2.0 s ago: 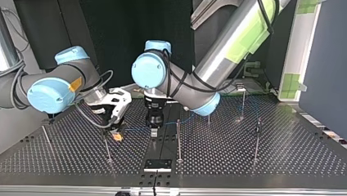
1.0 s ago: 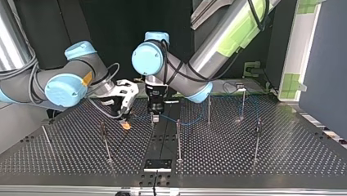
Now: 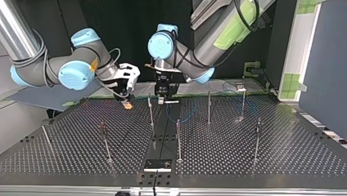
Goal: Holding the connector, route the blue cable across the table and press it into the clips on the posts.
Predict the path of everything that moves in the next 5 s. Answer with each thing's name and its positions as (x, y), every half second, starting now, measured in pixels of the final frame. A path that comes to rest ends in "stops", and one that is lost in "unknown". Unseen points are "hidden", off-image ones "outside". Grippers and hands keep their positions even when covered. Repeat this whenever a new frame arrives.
robot's left gripper: (161, 103) (162, 90) (159, 92) (163, 96) (162, 98) (161, 104) (163, 113) (162, 113) (163, 107) (160, 96) (145, 92)
robot's right gripper: (130, 101) (132, 92) (132, 86) (130, 89) (132, 92) (130, 95) (129, 102) (125, 106) (122, 105) (117, 103) (111, 103)

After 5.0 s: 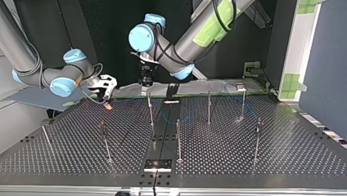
robot's left gripper: (145, 92) (133, 82) (136, 82) (135, 84) (136, 88) (131, 93) (137, 102) (137, 102) (135, 102) (136, 102) (127, 110)
robot's right gripper: (111, 103) (110, 103) (109, 101) (108, 102) (108, 102) (108, 102) (108, 102) (108, 102) (108, 102) (102, 109) (96, 113)

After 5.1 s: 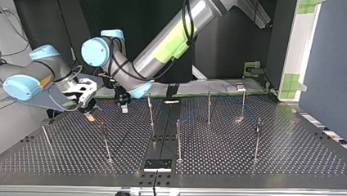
robot's left gripper: (125, 112) (121, 113) (117, 120) (121, 127) (123, 136) (128, 137) (124, 132) (120, 129) (115, 116) (111, 111) (118, 114)
robot's right gripper: (95, 114) (84, 122) (84, 123) (83, 124) stops

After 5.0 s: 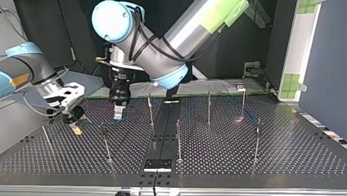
robot's left gripper: (118, 114) (124, 113) (132, 110) (143, 103) (149, 91) (155, 82) (163, 74) (170, 65) (178, 55) (187, 43) (192, 37)
robot's right gripper: (83, 126) (82, 126) (82, 126) (82, 126) (81, 126) (81, 126) (81, 126) (81, 126) (77, 127) stops

